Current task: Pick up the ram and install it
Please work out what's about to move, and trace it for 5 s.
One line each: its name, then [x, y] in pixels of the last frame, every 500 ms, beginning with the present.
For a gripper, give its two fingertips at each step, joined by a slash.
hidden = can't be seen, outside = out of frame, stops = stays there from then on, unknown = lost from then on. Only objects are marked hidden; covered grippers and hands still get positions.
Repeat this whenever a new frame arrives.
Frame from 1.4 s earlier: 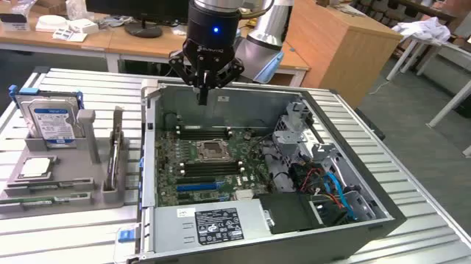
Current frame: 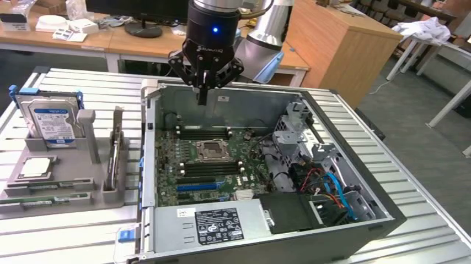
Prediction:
gripper: [202, 102]/[201, 102] [198, 102]/[198, 102] [192, 101]/[192, 101] [185, 101]/[185, 101] [178, 100]/[178, 100] [170, 100]/[169, 99] [161, 99]/[161, 99] [153, 98]/[153, 98] [145, 97]/[145, 97] [137, 97]/[136, 97] [128, 96]/[127, 96]

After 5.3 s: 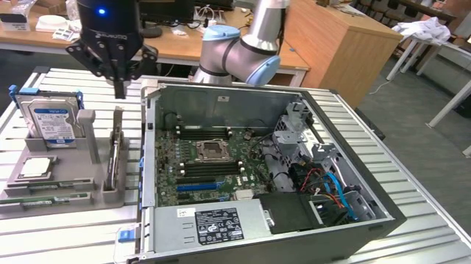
gripper: [122, 96]/[122, 95] [114, 95]/[113, 95] [106, 94]/[105, 94] [98, 94]/[98, 93] [90, 93]/[90, 93] [83, 92]/[82, 92] [76, 92]/[75, 92] [68, 91]/[67, 91] [60, 90]/[59, 90] [55, 90]/[55, 90] [54, 90]/[53, 90]

